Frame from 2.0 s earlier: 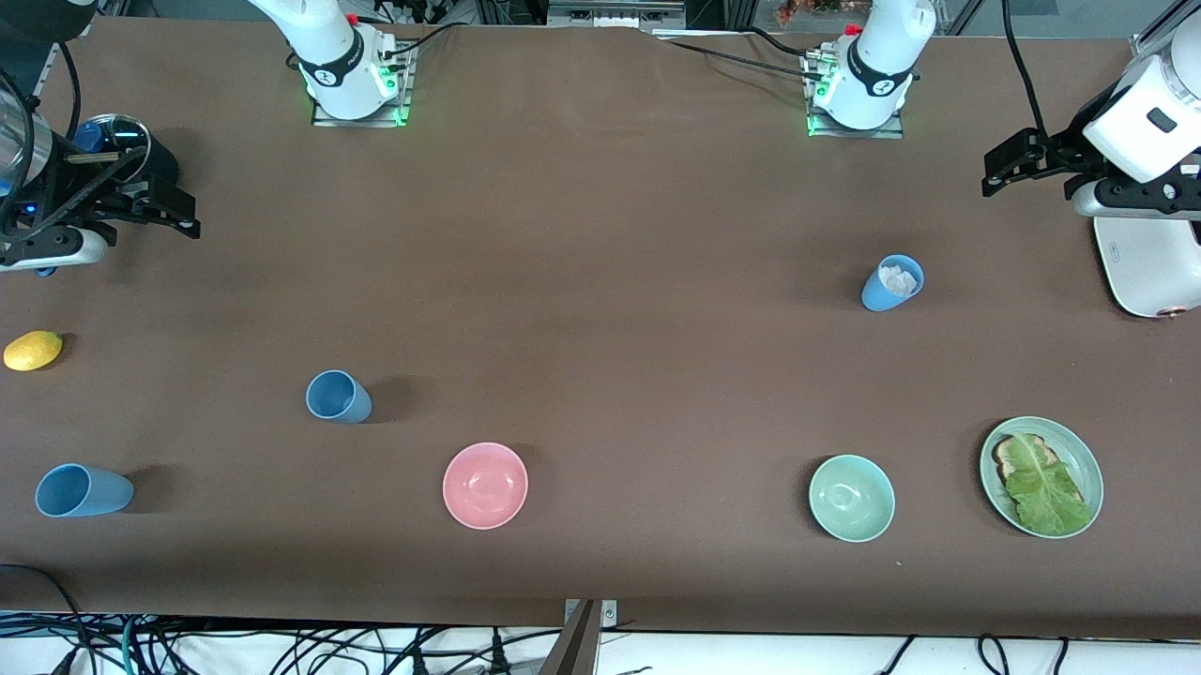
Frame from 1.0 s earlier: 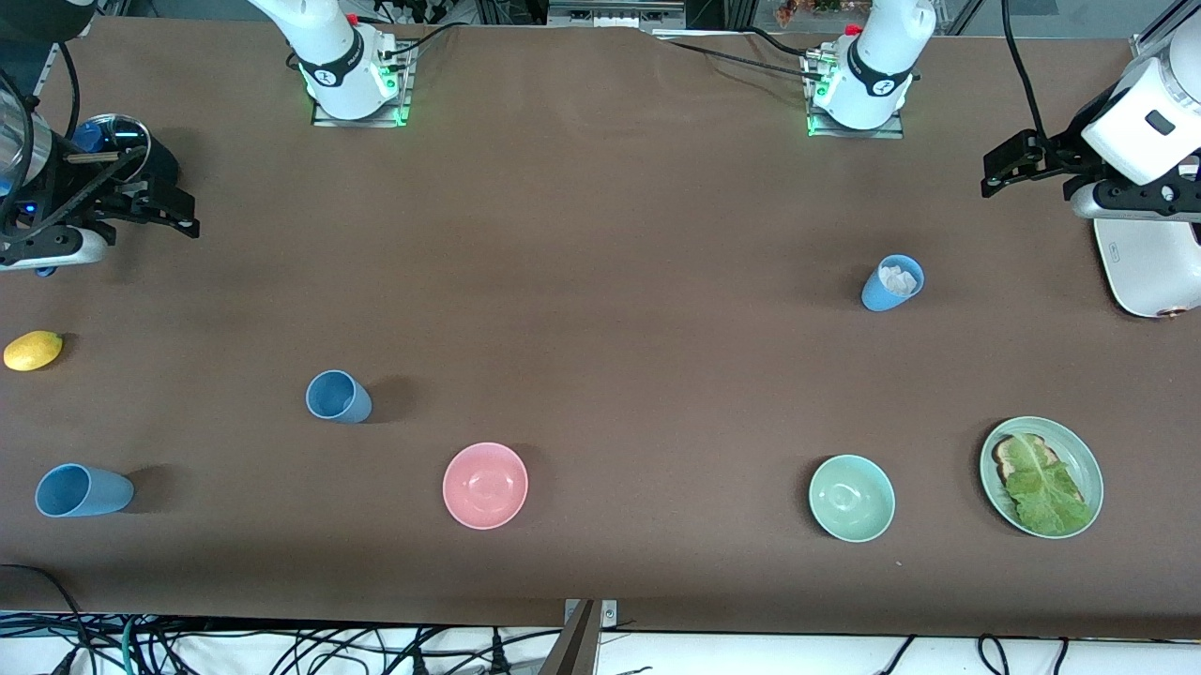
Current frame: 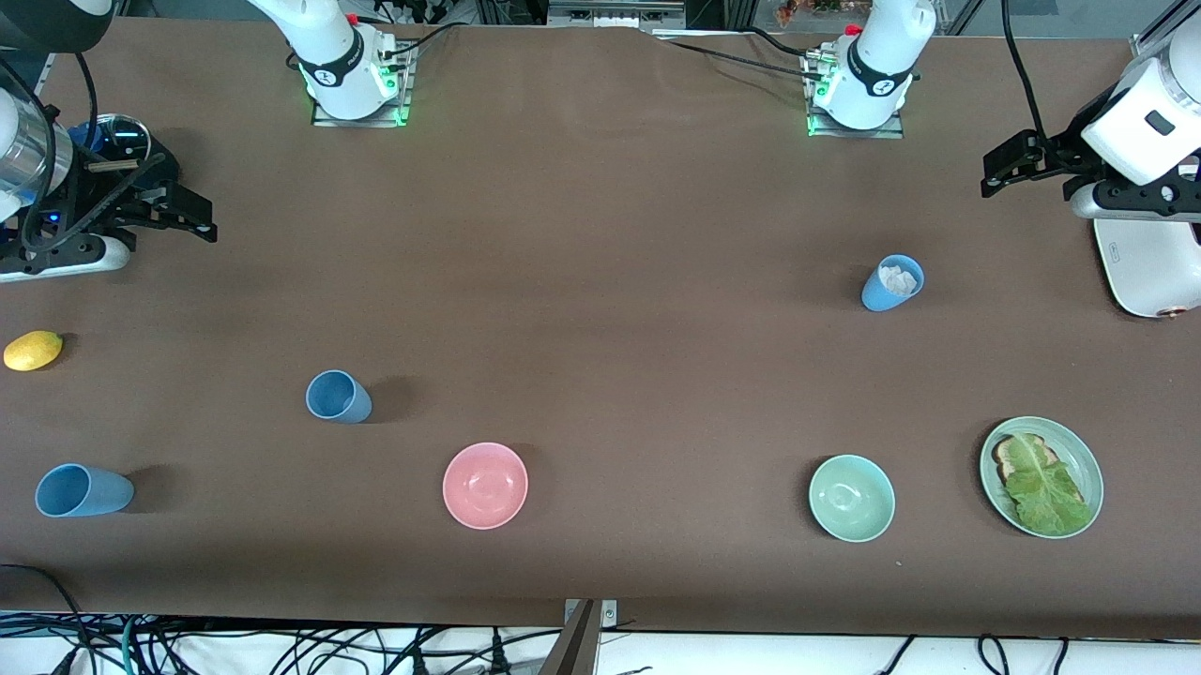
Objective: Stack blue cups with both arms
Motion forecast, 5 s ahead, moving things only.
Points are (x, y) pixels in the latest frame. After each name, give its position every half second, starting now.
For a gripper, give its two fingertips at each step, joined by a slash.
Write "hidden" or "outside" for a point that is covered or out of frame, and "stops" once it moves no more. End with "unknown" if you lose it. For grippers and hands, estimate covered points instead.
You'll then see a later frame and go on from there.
robot's left gripper: (985, 189)/(1062, 192) (985, 189)/(1062, 192) (985, 190)/(1061, 193) (985, 190)/(1061, 193) (976, 208)/(1050, 211) (945, 241)/(1015, 246) (958, 254)/(1027, 260) (962, 254)/(1026, 259) (949, 252)/(1009, 258) (935, 257)/(991, 263) (918, 264)/(972, 269)
robot's right gripper: (135, 244)/(210, 236) (136, 248)/(211, 240) (148, 263)/(220, 255) (134, 254)/(209, 246) (126, 245)/(202, 238) (127, 249)/(202, 241) (132, 254)/(207, 246) (155, 289)/(226, 281) (173, 319)/(241, 311) (198, 345)/(263, 338) (205, 368)/(269, 361)

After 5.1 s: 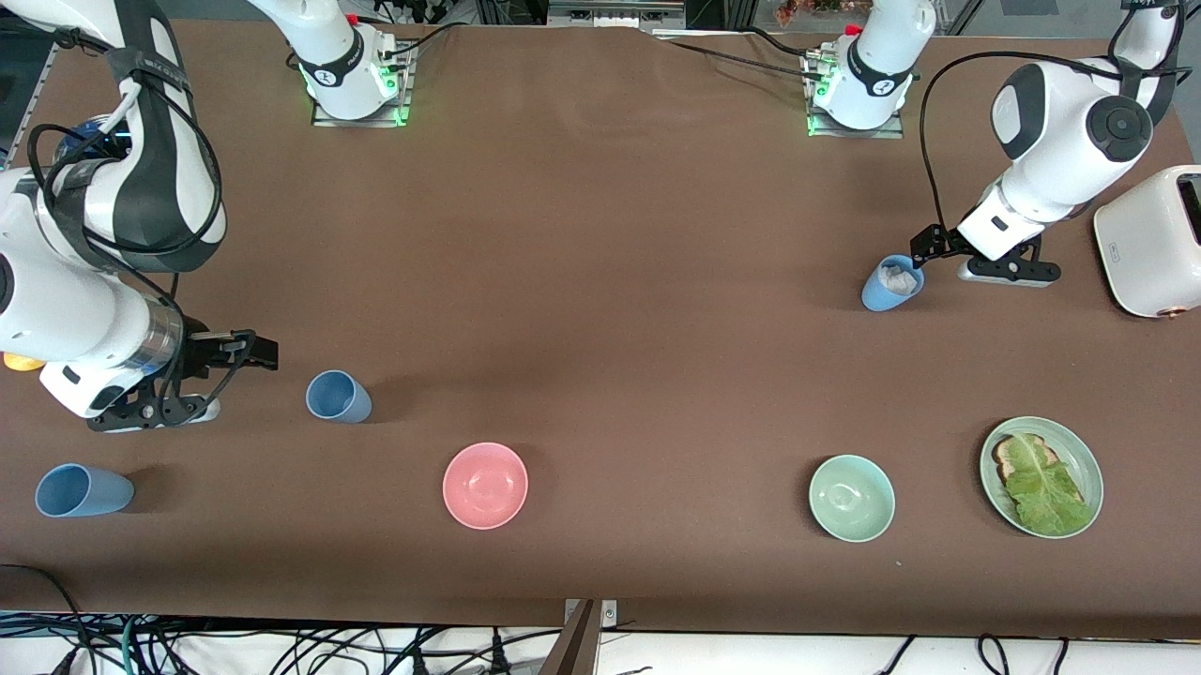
blue cup with white contents: (893, 283) (893, 283) (893, 283) (893, 283) (893, 283) (892, 283) (892, 283) (900, 285) (874, 284) (799, 276) (715, 276)
robot's left gripper: (916, 264)/(970, 269) (912, 270)/(964, 274) (901, 270)/(952, 275) (894, 273)/(943, 277) (890, 279)/(939, 283) (900, 285)/(921, 287) (909, 287)/(912, 287) (921, 288)/(925, 288) (902, 292)/(906, 292) (819, 276)/(822, 276) (726, 276)/(730, 275)
robot's right gripper: (206, 371)/(270, 364) (207, 378)/(270, 370) (211, 378)/(275, 371) (214, 379)/(277, 371) (214, 379)/(277, 371) (214, 379)/(277, 371) (214, 379)/(277, 371) (214, 379)/(277, 372) (220, 392)/(282, 385) (234, 411)/(293, 404) (257, 420)/(312, 413)

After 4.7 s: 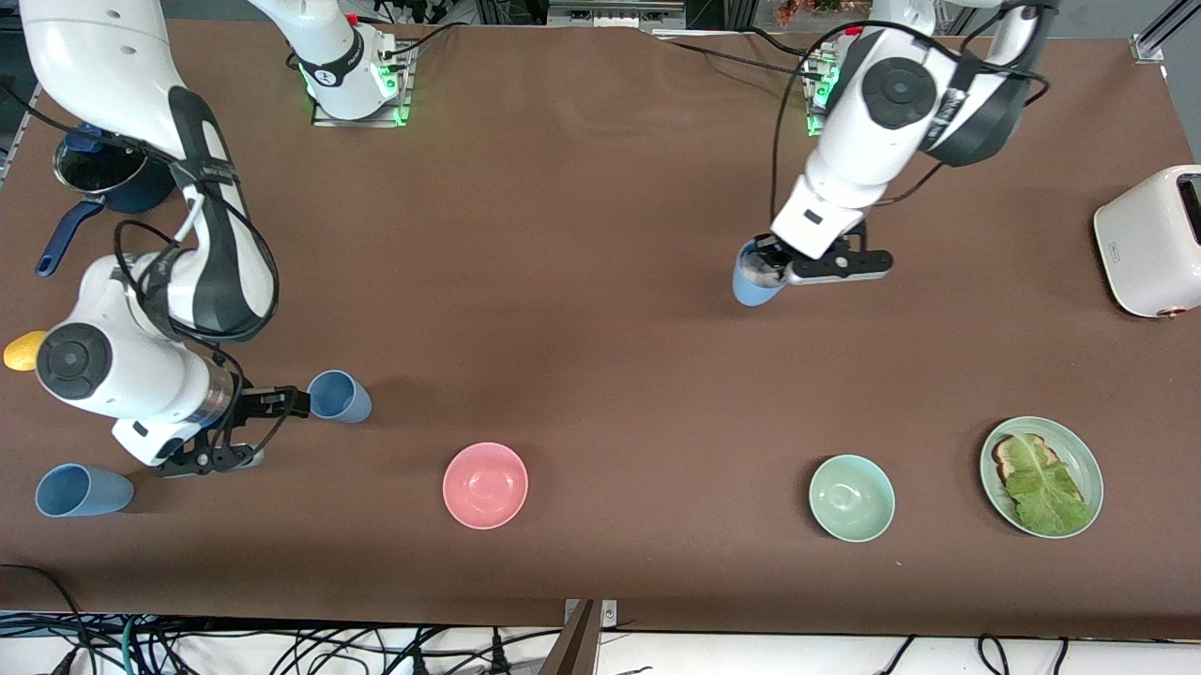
blue cup with white contents: (760, 272) (681, 278) (601, 285) (586, 299) (581, 313) stops
empty blue cup: (338, 396) (338, 396) (338, 396) (338, 396) (340, 398) (342, 399) (337, 398) (324, 384) (328, 371) (365, 357) (428, 335)
robot's left gripper: (776, 273)/(780, 273) (687, 280)/(690, 279) (620, 279)/(623, 278) (605, 290)/(608, 289) (598, 311)/(600, 310) (596, 314)/(599, 312) (584, 324)/(616, 310) (578, 328)/(623, 308) (574, 321)/(624, 304) (594, 286)/(654, 272) (687, 286)/(756, 282)
robot's right gripper: (244, 419)/(301, 412) (259, 418)/(314, 411) (270, 410)/(323, 404) (285, 406)/(323, 402) (304, 405)/(323, 402) (314, 404)/(317, 403) (306, 403)/(309, 403) (288, 390)/(291, 390) (289, 377)/(292, 376) (329, 361)/(332, 361) (394, 340)/(397, 340)

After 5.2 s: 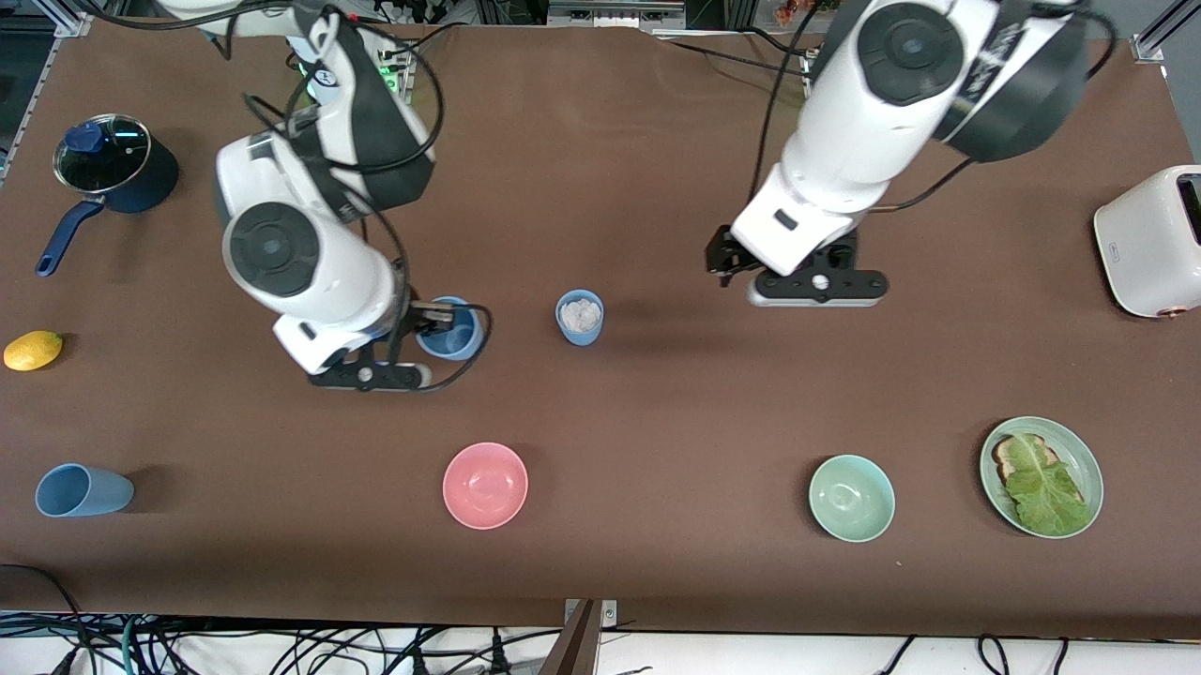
empty blue cup: (448, 328) (541, 308) (581, 295) (582, 298) stops
robot's left gripper: (721, 280)/(792, 280) (845, 277)/(922, 272) (974, 288)/(1049, 272) (1041, 285)/(1125, 281) (1082, 268)/(1170, 269) (1065, 254)/(1148, 257) (1046, 211)/(1128, 216) (1026, 198)/(1107, 206) (1035, 203)/(1116, 209) (1047, 207)/(1128, 211) (1051, 208)/(1132, 212)
robot's right gripper: (417, 330)/(420, 331) (511, 303)/(514, 303) (552, 289)/(555, 290) (551, 287)/(554, 288) (555, 290)/(558, 291) (554, 296)/(557, 297) (550, 300)/(561, 303) (511, 307)/(563, 321) (422, 317)/(485, 328) (277, 291)/(349, 297) (129, 230)/(205, 233)

